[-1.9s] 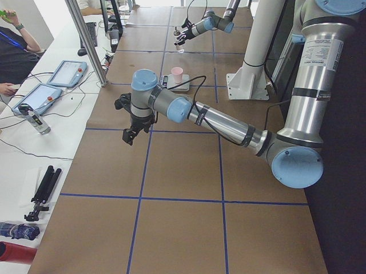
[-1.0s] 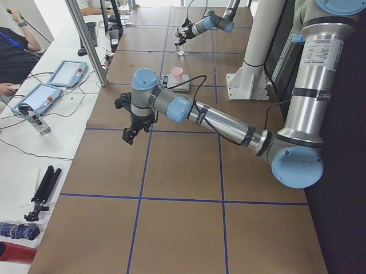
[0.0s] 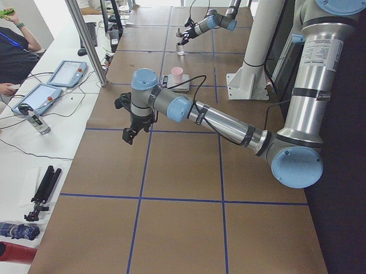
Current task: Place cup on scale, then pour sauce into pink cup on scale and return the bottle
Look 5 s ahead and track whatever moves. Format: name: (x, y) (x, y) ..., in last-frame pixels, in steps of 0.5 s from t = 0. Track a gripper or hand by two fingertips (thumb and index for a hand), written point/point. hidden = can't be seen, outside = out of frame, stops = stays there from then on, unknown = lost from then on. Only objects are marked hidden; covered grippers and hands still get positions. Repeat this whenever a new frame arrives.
human hand on the right: (3, 16)/(5, 11) (9, 14)/(9, 9) (11, 13)/(11, 8) (9, 15)/(8, 9) (6, 17)/(5, 11) (6, 17)/(5, 11) (6, 16)/(6, 11) (4, 15)/(6, 10) (7, 14)/(7, 9) stops
robot's left gripper: (131, 143)/(146, 132) (131, 143)/(146, 132) (131, 143)/(146, 132) (131, 143)/(146, 132) (131, 143)/(146, 132) (132, 141)/(147, 130) (132, 139)/(147, 129) (132, 142)/(147, 131) (129, 155)/(144, 142) (139, 193)/(152, 175) (148, 207)/(158, 187)
robot's right gripper: (179, 44)/(181, 37) (182, 44)/(184, 37) (187, 43)/(189, 36) (192, 35)/(193, 28) (192, 28)/(194, 21) (189, 22)/(190, 14) (181, 15)/(182, 6) (175, 8)/outside (179, 6)/(178, 0) (181, 6)/(180, 1) (182, 7)/(181, 2)

